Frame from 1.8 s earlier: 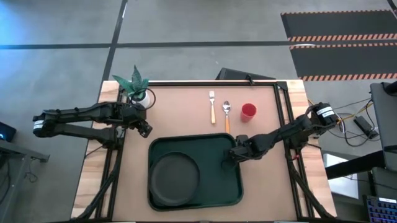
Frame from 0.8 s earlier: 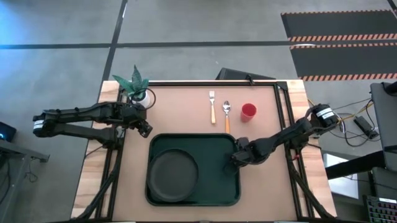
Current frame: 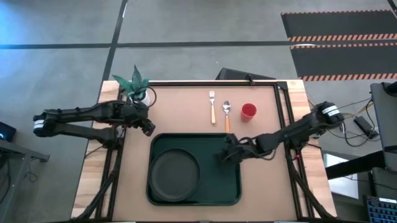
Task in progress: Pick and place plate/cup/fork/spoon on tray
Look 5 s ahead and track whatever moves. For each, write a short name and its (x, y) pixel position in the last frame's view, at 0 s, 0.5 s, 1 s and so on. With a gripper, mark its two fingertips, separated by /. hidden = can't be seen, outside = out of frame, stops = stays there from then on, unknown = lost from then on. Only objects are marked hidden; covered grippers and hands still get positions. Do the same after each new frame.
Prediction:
black round plate: (174, 175) (174, 175) (174, 175) (174, 175) (176, 176) (184, 176) (189, 177) stops
robot's left gripper: (148, 120)/(153, 124) (148, 120)/(153, 124) (155, 128)/(156, 129) (154, 147)/(154, 147) (159, 159)/(159, 159) (165, 157)/(165, 157) (165, 126)/(165, 126) (163, 117)/(163, 117) stops
robot's right gripper: (214, 155)/(216, 154) (199, 162)/(201, 160) (200, 145)/(200, 145) (226, 122)/(226, 122) (227, 123)/(227, 123) (228, 124)/(228, 123) (243, 118)/(243, 117) (250, 107)/(251, 106) (241, 117)/(241, 117) (229, 123)/(229, 122) (217, 125)/(217, 124)

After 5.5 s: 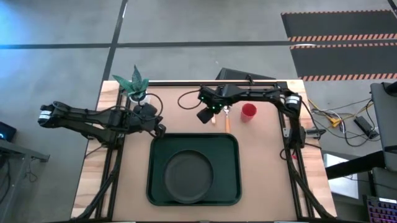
fork with peach handle: (213, 107) (213, 107) (213, 107) (213, 107) (212, 107) (212, 107) (213, 104) (223, 146) (231, 173) stops
robot's right gripper: (207, 113)/(210, 111) (210, 112)/(215, 110) (209, 109)/(214, 107) (209, 111)/(214, 109) (209, 113)/(214, 112) (211, 113)/(212, 113) (212, 110)/(213, 109) (222, 155)/(223, 155) (226, 186)/(227, 187) (231, 183)/(233, 183) (230, 182)/(231, 182)

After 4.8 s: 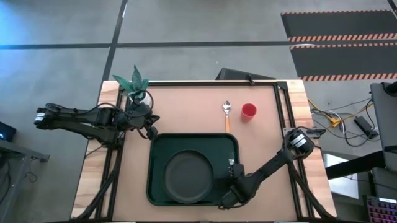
spoon with orange handle: (227, 116) (227, 116) (227, 116) (227, 116) (227, 116) (227, 116) (232, 113) (236, 110) stops
red plastic cup: (248, 112) (248, 112) (248, 112) (248, 112) (248, 112) (248, 112) (249, 105) (244, 100) hidden (244, 102) (249, 103)
robot's right gripper: (231, 181)/(232, 182) (230, 182)/(231, 182) (227, 183)/(233, 182) (227, 152)/(232, 150) (221, 124)/(226, 122) (223, 125)/(227, 123) (220, 126)/(225, 125) (216, 122)/(220, 121) (229, 111)/(233, 109) (234, 106)/(238, 103) (242, 105)/(245, 101)

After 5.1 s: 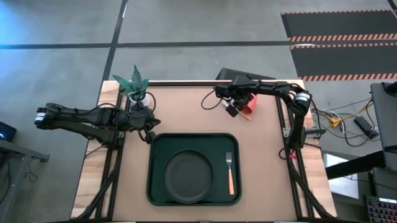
red plastic cup: (249, 103) (251, 104) (251, 103) (253, 102) (252, 105) (251, 109) (250, 112) (250, 110) (250, 109) (250, 107) (250, 105)
robot's right gripper: (243, 105)/(246, 101) (252, 112)/(255, 108) (249, 113)/(250, 112) (238, 107)/(241, 104) (245, 100)/(250, 97) (247, 104)/(252, 103) (250, 112)/(255, 111) (253, 115)/(259, 115) (253, 112)/(258, 113) (252, 108)/(257, 109) (248, 109)/(249, 109)

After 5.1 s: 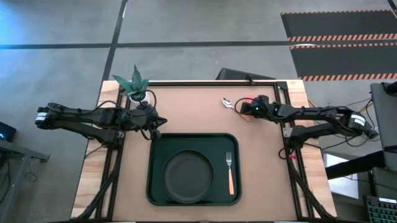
red plastic cup: (251, 104) (229, 105) (207, 106) (212, 126) (218, 141) (222, 146) (224, 145) (221, 142) (218, 143) stops
robot's left gripper: (166, 120)/(166, 120) (166, 120)/(166, 120) (149, 100)/(149, 100) (140, 97)/(140, 97) (142, 99)/(142, 99) (145, 101)/(145, 101) (147, 102)/(147, 102) (147, 102)/(147, 102) (147, 102)/(147, 102) (165, 115)/(165, 115) (190, 126)/(189, 131)
robot's right gripper: (247, 108)/(248, 108) (234, 102)/(235, 102) (211, 109)/(211, 109) (204, 136)/(204, 136) (211, 150)/(211, 150) (221, 155)/(221, 155) (217, 151)/(217, 151) (216, 149)/(216, 148) (205, 145)/(207, 143) (211, 121)/(213, 119) (228, 106)/(231, 103)

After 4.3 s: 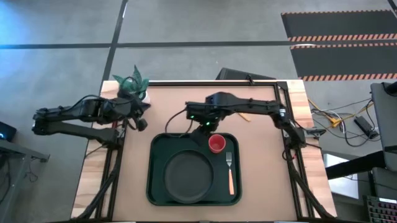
red plastic cup: (216, 144) (216, 144) (216, 144) (216, 144) (216, 144) (216, 144) (216, 143) hidden (156, 135) (160, 151) (163, 146)
robot's left gripper: (151, 105)/(151, 105) (181, 125)/(181, 127) (201, 135)/(198, 142) (209, 143)/(205, 150) (211, 144)/(206, 150) (213, 141)/(208, 147) (213, 142)/(212, 143) (178, 131)/(178, 131) (155, 139)/(155, 139) (161, 152)/(161, 152) (165, 150)/(165, 150)
robot's right gripper: (203, 134)/(205, 132) (221, 110)/(224, 107) (237, 99)/(240, 96) (248, 91)/(250, 88) (246, 92)/(248, 89) (246, 92)/(248, 89) (246, 92)/(248, 89) (246, 92)/(248, 89) (243, 95)/(246, 92) (241, 99)/(243, 96) (241, 99)/(243, 96)

